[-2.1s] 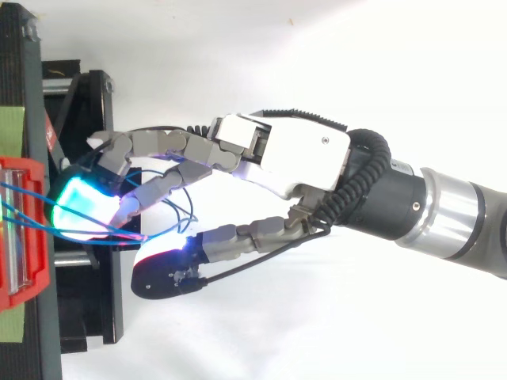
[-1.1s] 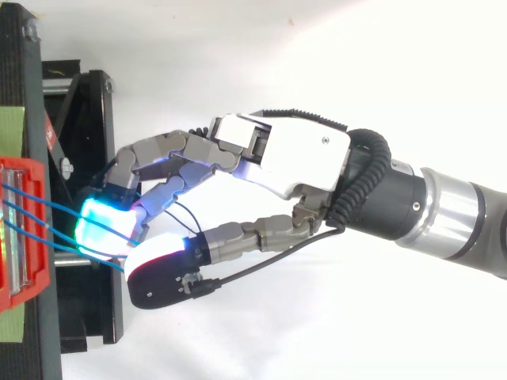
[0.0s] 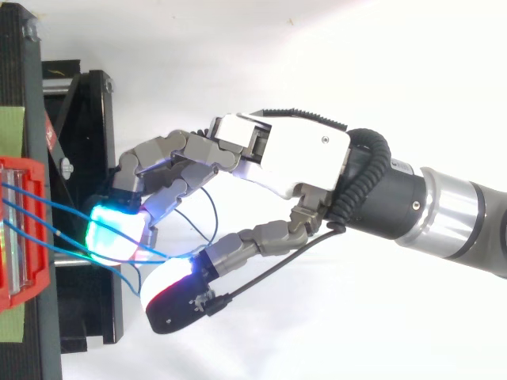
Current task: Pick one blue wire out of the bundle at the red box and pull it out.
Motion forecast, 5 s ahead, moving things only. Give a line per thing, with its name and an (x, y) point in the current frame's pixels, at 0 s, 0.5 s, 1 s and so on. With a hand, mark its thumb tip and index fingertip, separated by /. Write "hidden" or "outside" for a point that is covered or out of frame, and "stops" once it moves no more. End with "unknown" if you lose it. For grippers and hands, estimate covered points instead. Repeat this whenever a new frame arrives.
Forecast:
blue wire: (131, 238) (128, 234) (131, 226) (132, 233) (129, 224) (131, 227) (132, 220) (132, 220) (133, 216) (133, 224) (134, 221)
robot hand with glowing fingertips: (144, 301)/(107, 260) (130, 281)/(114, 260) (132, 279)/(127, 259) (141, 286)/(122, 263) (131, 252)/(124, 259) (129, 273)/(129, 261) (127, 251)/(130, 256) (125, 266)/(137, 255) (123, 253)/(146, 250) (128, 267)/(141, 259) (128, 263)/(143, 254)

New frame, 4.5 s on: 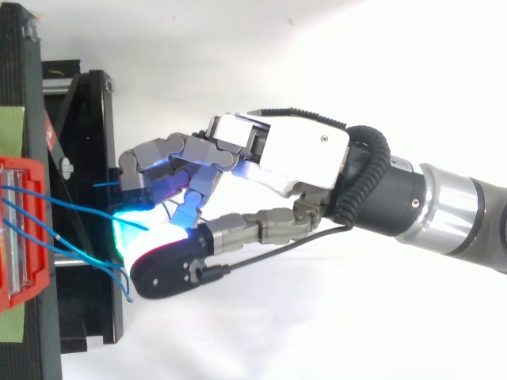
robot hand with glowing fingertips: (128, 267)/(141, 259) (128, 263)/(143, 254) (128, 259)/(144, 250) (128, 255)/(146, 245) (127, 225)/(136, 241) (125, 208)/(130, 240) (127, 237)/(138, 245) (131, 258)/(148, 246) (130, 263)/(146, 251) (128, 254)/(145, 251) (126, 250)/(144, 252)

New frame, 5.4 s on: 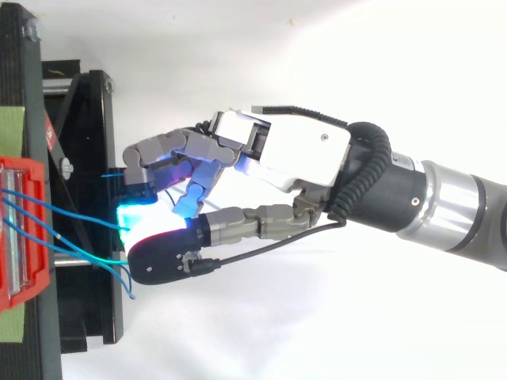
blue wire: (135, 230) (134, 232) (135, 232) (141, 231) (147, 229) (158, 224) stops
robot hand with glowing fingertips: (127, 253)/(143, 253) (122, 260)/(136, 253) (123, 264)/(136, 253) (131, 262)/(146, 251) (141, 260)/(157, 249) (158, 252)/(175, 245) stops

